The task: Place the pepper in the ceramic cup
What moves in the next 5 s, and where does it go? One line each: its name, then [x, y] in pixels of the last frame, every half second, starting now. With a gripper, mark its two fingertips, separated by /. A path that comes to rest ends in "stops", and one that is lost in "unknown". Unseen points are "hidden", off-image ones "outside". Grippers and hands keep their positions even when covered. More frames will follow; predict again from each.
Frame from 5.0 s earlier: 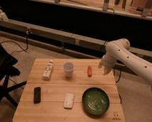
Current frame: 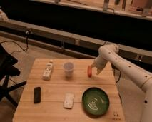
robot's right gripper: [98, 75]/[90, 69] [97, 75]/[90, 69] [97, 75]/[89, 70] [96, 75]/[89, 70] [95, 75]/[87, 70] [94, 75]/[86, 70] [94, 76]/[86, 72] [93, 74]/[88, 71] [91, 73]/[89, 72] [92, 73]/[88, 72] [92, 73]/[88, 71]

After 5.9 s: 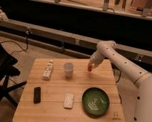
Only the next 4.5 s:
red pepper: [90, 66] [88, 66] [85, 66] [83, 66] [81, 66] [79, 66] [77, 65] [75, 65] [72, 65] [70, 65]
robot's right gripper: [91, 67]/[90, 66] [88, 65]/[87, 65] [85, 67]/[84, 67] [83, 64]/[82, 64] [81, 66]/[80, 66] [79, 66]/[79, 66] [76, 66]/[76, 66] [73, 66]/[72, 65] [75, 66]/[72, 66] [78, 66]/[65, 65]

